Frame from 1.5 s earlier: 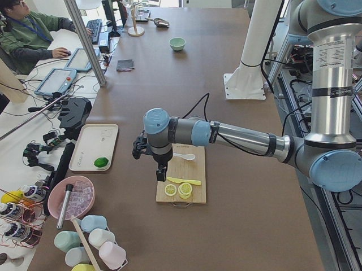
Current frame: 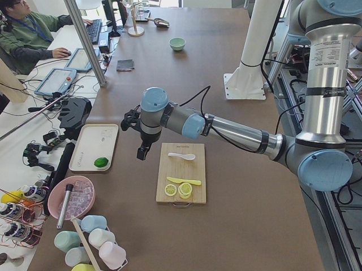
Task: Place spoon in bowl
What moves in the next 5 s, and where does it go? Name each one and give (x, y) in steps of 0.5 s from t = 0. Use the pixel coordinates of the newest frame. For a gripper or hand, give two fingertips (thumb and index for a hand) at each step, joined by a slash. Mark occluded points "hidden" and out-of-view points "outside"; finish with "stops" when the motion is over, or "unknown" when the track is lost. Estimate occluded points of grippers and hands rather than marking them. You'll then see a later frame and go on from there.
green bowl: (177, 44) (177, 44) (177, 44) (177, 44) (177, 44) (177, 44) (177, 44) (175, 45) (174, 52) (178, 68) (184, 76)
robot's left gripper: (144, 159)/(153, 143) (131, 153)/(143, 138) (123, 142)/(135, 128) (124, 144)/(135, 129) (124, 143)/(135, 128) (124, 142)/(136, 128) (124, 142)/(136, 127) (126, 141)/(137, 127) (127, 143)/(138, 128) (128, 145)/(138, 130) (128, 146)/(139, 131)
robot's right gripper: outside outside (175, 1)/outside (174, 19)/(175, 14) (176, 37)/(178, 33) (176, 42)/(177, 38) (177, 41)/(178, 39) (178, 42)/(178, 41) (173, 48)/(173, 48) (178, 65)/(178, 65) (187, 73)/(187, 73)

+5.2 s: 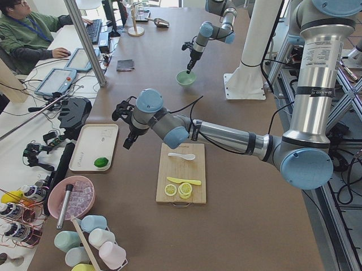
white spoon: (183, 156) (183, 156) (183, 156) (183, 156) (183, 156) (183, 156) (182, 152) (179, 136) (177, 121) (178, 108) (184, 97)
robot's left gripper: (128, 146)/(139, 131) (128, 146)/(139, 131) (136, 144)/(143, 128) (155, 149)/(159, 134) (171, 159)/(174, 145) (178, 160)/(181, 151) (179, 158)/(180, 153) (178, 154)/(179, 151) (173, 128)/(173, 126) (175, 96)/(175, 94) (186, 76)/(186, 73)
robot's right gripper: (187, 74)/(187, 74) (181, 71)/(185, 67) (165, 50)/(169, 45) (163, 33)/(165, 28) (168, 24)/(169, 19) (168, 23)/(169, 18) (168, 23)/(169, 18) (168, 23)/(169, 18) (169, 23)/(170, 18) (173, 17)/(173, 12) (177, 8)/(176, 4)

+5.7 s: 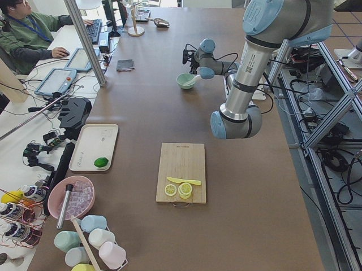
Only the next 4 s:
hand on the left: (64, 50)/(70, 53) (64, 50)/(70, 53) (64, 50)/(70, 53) (64, 50)/(70, 53) (64, 50)/(70, 53) (71, 44)/(76, 46) (78, 36)/(82, 39) (71, 43)/(77, 45) (65, 49)/(71, 52)
robot's left gripper: (190, 73)/(190, 67) (182, 76)/(183, 67) (163, 87)/(166, 76) (153, 118)/(160, 107) (156, 154)/(159, 139) (167, 161)/(167, 143) (167, 176)/(168, 157) (165, 188)/(167, 168) (165, 189)/(168, 169)
robot's right gripper: (178, 7)/(177, 3) (179, 7)/(178, 3) (184, 9)/(184, 4) stops

